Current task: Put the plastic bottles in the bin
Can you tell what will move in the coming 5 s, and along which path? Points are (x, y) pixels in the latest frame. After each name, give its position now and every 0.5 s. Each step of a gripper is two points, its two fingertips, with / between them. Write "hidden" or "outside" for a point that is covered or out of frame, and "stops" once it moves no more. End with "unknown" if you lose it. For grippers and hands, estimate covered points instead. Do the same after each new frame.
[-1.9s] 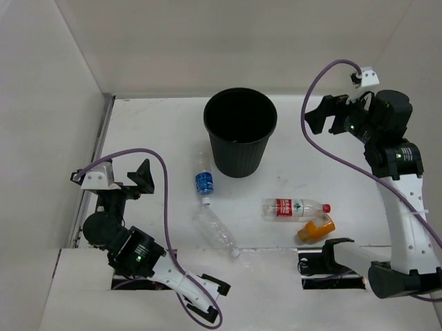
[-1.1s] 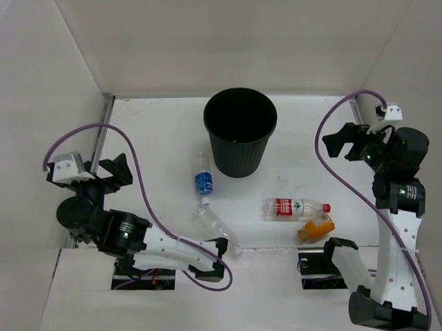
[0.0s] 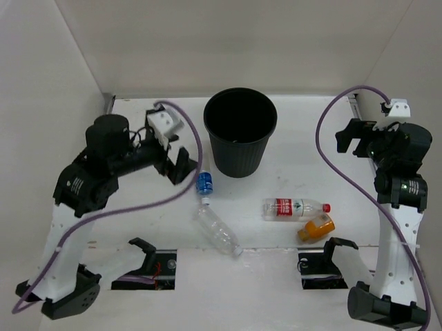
clear bottle with red label and cap: (296, 208) (296, 208) (296, 208) (296, 208) (295, 175) (289, 113) (263, 114) (234, 144) (235, 147) stops
robot's left gripper: (180, 138)/(199, 162) (261, 196)/(261, 225) (297, 202)/(296, 228) (294, 197)/(292, 220) (306, 198)/(305, 208) (315, 131)/(319, 144) (252, 87)/(259, 98) (232, 86)/(249, 109) (115, 36)/(150, 49) (99, 71)/(133, 82) (75, 79)/(112, 84)
robot's right gripper: (337, 133)/(366, 134) (340, 133)/(370, 131) (359, 119)/(394, 120) (368, 125)/(409, 124) (364, 120)/(401, 120) (369, 117)/(401, 122) (367, 117)/(398, 123) (360, 116)/(389, 122) (335, 122)/(361, 125) (340, 112)/(369, 113) (331, 115)/(360, 113)

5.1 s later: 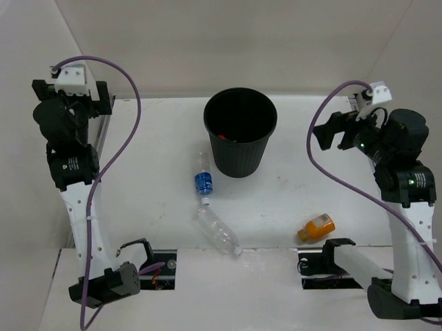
clear bottle with red label and cap: (234, 148) (231, 143) (230, 141) (231, 142) (231, 143) hidden (229, 140) (230, 139) (231, 141) stops
clear unlabelled bottle: (218, 231) (218, 231) (218, 231) (217, 229) (192, 187) (190, 127) (235, 113) (242, 131) stops
robot's left gripper: (62, 85)/(100, 86) (43, 114)/(83, 108) (32, 126)/(71, 117) (33, 126)/(72, 117) (36, 125)/(74, 117) (56, 133)/(92, 127) (76, 127)/(110, 125) (169, 166)/(186, 184) (198, 186)/(201, 213) (203, 196)/(187, 215) (211, 189)/(194, 206)
robot's right gripper: (313, 127)/(339, 120) (271, 197)/(285, 176) (223, 224)/(231, 200) (207, 237)/(217, 217) (176, 221)/(182, 208) (195, 87)/(208, 77) (215, 107)/(236, 93) (355, 58)/(392, 58) (391, 93)/(435, 98) (393, 108)/(436, 115) (382, 131)/(423, 137)

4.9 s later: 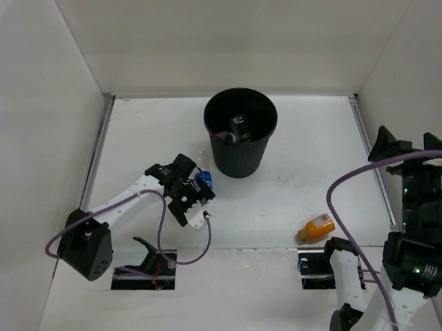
clear bottle with red label and cap: (232, 143) (232, 143) (233, 143) (235, 142) (240, 141) (242, 142) (242, 142) (242, 143) (243, 145) stops
clear bottle with blue label: (203, 177) (203, 177) hidden hidden (216, 167) (200, 146) (220, 75) (251, 99) (262, 126) (262, 133) (262, 133)
black bin: (240, 131) (240, 131) (241, 131) (243, 131) (248, 130) stops
robot's left gripper: (207, 194)/(189, 211) (213, 182)/(196, 198) (217, 184)/(200, 199) (218, 179)/(210, 186) (222, 177)/(211, 184) (210, 162)/(199, 171) (243, 74)/(243, 90) (257, 80)/(265, 105) (233, 64)/(250, 91) (73, 35)/(108, 50) (36, 66)/(79, 71)
robot's right gripper: (385, 125)/(428, 132) (371, 137)/(408, 142) (363, 145)/(399, 147) (364, 149)/(403, 148) (366, 136)/(402, 136) (369, 110)/(399, 116) (367, 110)/(392, 118) (365, 117)/(392, 125) (350, 134)/(382, 135) (325, 215)/(339, 191) (321, 230)/(324, 203)

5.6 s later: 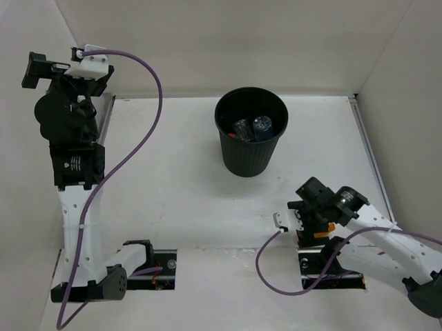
small orange bottle: (317, 228) (317, 228) (317, 228) (317, 228) (317, 228) (317, 228) (317, 228) (317, 228) (308, 211) (299, 185) (297, 157)
robot's left gripper: (33, 51)/(80, 59) (9, 43)/(64, 51) (23, 60)/(76, 69) (180, 102)/(205, 124) (278, 166)/(288, 192) (307, 182)/(319, 202) (314, 200)/(328, 219) (311, 216)/(324, 235) (312, 216)/(319, 228) (293, 177)/(301, 188) (298, 154)/(307, 167)
robot's right gripper: (312, 241)/(304, 216) (298, 235)/(288, 211) (286, 206)/(289, 180) (355, 151)/(394, 138) (386, 161)/(433, 172) (394, 178)/outside (387, 172)/(440, 184) (386, 171)/outside (385, 173)/outside (382, 148)/(430, 154) (383, 126)/(426, 132)

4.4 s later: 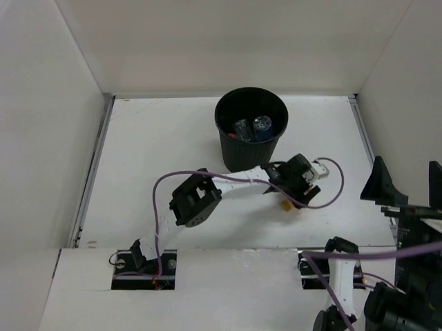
small orange bottle: (299, 194) (297, 159) (296, 148) (269, 126) (242, 104) (249, 138) stops
robot's left gripper: (297, 194)/(306, 205) (299, 154)/(308, 168) (299, 143)/(308, 157) (295, 103)/(305, 118) (234, 66)/(252, 82) (236, 63)/(257, 80) (125, 11)/(159, 21) (73, 24)/(113, 22) (83, 25)/(107, 20) (61, 81)/(82, 73) (60, 118)/(77, 105)
robot's right gripper: (385, 155)/(437, 160) (383, 131)/(427, 136) (383, 119)/(424, 124) (381, 114)/(419, 120) (379, 114)/(417, 120) (380, 109)/(416, 114) (368, 102)/(399, 107) (358, 102)/(388, 104) (349, 110)/(380, 105) (349, 104)/(379, 100) (349, 100)/(361, 100)

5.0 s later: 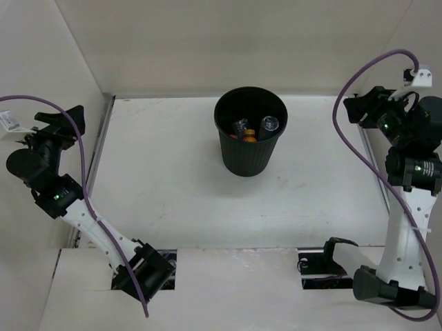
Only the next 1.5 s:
robot's left gripper: (63, 118)/(79, 106) (115, 119)/(123, 118) (111, 98)/(142, 110) (96, 113)/(129, 124)
robot's right gripper: (347, 99)/(358, 99) (292, 111)/(316, 105) (281, 113)/(306, 105) (262, 116)/(283, 107)

